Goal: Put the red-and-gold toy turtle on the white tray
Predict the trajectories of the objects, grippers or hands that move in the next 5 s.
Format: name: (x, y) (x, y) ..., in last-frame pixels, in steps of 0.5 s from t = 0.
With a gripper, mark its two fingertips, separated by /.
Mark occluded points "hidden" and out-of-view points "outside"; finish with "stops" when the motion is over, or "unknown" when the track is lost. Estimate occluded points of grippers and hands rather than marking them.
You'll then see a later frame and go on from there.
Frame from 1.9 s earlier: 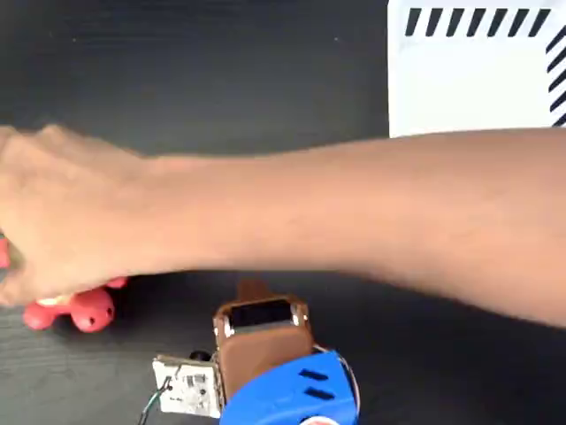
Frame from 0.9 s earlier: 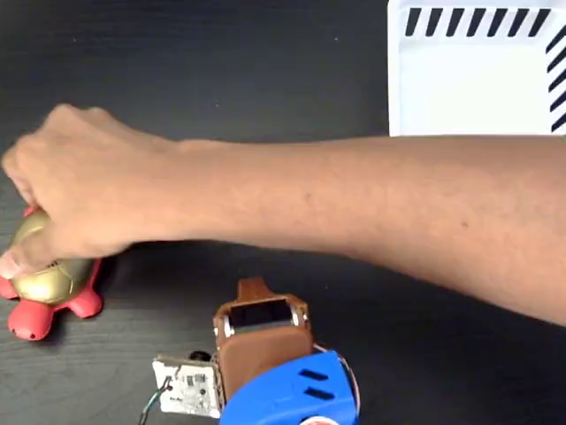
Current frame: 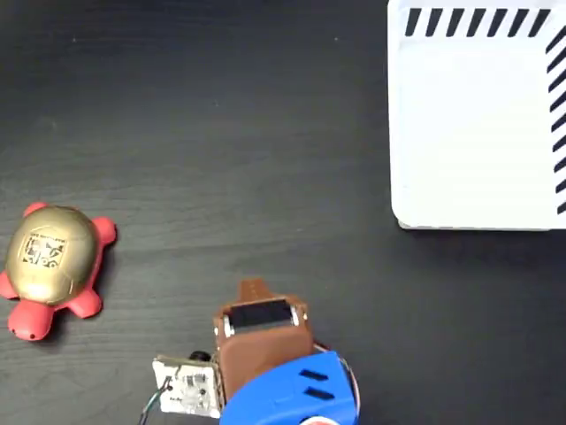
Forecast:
brown robot gripper: (251, 280)/(253, 287) (251, 280)/(253, 287) (251, 280)/(253, 287) (251, 280)/(253, 287) (251, 280)/(253, 287) (250, 280)/(252, 287) (248, 280)/(250, 288) (213, 282)/(216, 289) (113, 285)/(119, 291) (56, 247)/(85, 268) (22, 219)/(92, 271)

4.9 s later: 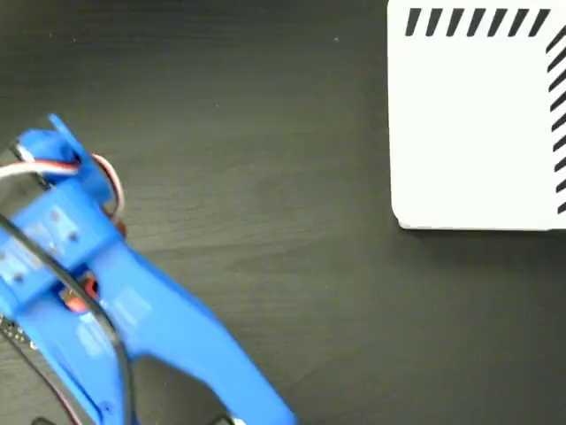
red-and-gold toy turtle: (53, 265) (53, 265) (53, 265) (53, 265) (59, 267) (62, 263) (91, 219) (194, 125) (393, 79) (485, 110) (487, 110)
brown robot gripper: (22, 220)/(90, 270) (20, 219)/(97, 273) (18, 221)/(100, 277) (16, 224)/(100, 281) (26, 233)/(98, 284) (31, 232)/(97, 280) (66, 182)/(125, 242) (191, 79)/(221, 161) (413, 33)/(402, 120) (508, 67)/(485, 148) (512, 68)/(486, 146)

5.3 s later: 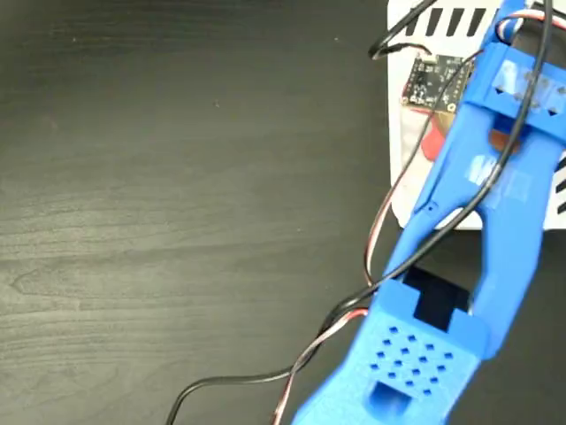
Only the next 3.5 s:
red-and-gold toy turtle: (489, 112) (486, 96) stops
brown robot gripper: (515, 71)/(488, 147) (527, 42)/(488, 147) (532, 21)/(496, 123) (504, 25)/(483, 93) (345, 122)/(341, 147) (251, 235)/(253, 243) (246, 277)/(248, 284) (247, 281)/(249, 288)

